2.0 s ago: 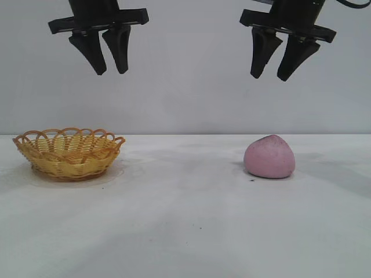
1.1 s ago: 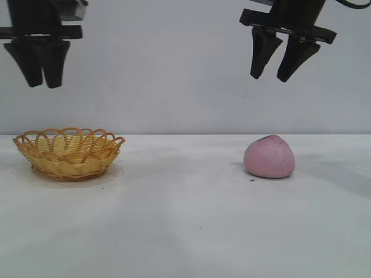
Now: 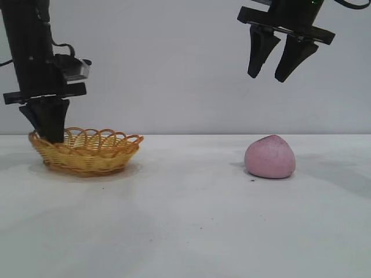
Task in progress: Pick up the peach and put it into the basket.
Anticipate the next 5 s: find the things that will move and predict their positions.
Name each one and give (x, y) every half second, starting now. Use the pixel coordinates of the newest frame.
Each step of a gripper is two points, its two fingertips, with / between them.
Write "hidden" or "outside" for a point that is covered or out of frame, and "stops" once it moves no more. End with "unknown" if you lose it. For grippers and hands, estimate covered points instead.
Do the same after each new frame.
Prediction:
yellow wicker basket: (86, 152) (154, 144) (176, 151) (162, 158) stops
robot's left gripper: (56, 151)/(58, 151) (105, 149)/(105, 149) (126, 153)/(126, 153) (107, 177)/(111, 175) (89, 142)/(116, 132) (81, 127)/(107, 119) (79, 151)/(107, 143) outside outside outside outside
robot's right gripper: (253, 83)/(272, 86) (258, 90)/(277, 94) (259, 95)/(280, 100) (256, 94)/(277, 100) (256, 94)/(276, 99) (252, 93)/(272, 100) (250, 93)/(271, 99) (248, 99)/(268, 106) (249, 103)/(266, 109) stops

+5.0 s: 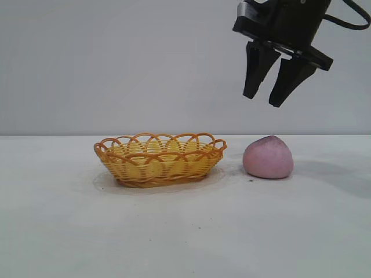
pink peach: (269, 158) (269, 158) (269, 158) (268, 154) (206, 96) (159, 129) (162, 149) stops
robot's right gripper: (249, 103)/(266, 109) (250, 106)/(268, 112) (264, 139)/(283, 143) (271, 151)/(271, 151) (199, 78)/(199, 78) (163, 134)/(163, 134) (155, 141)/(173, 144) (230, 92)/(249, 96) (341, 108)/(363, 111) outside outside

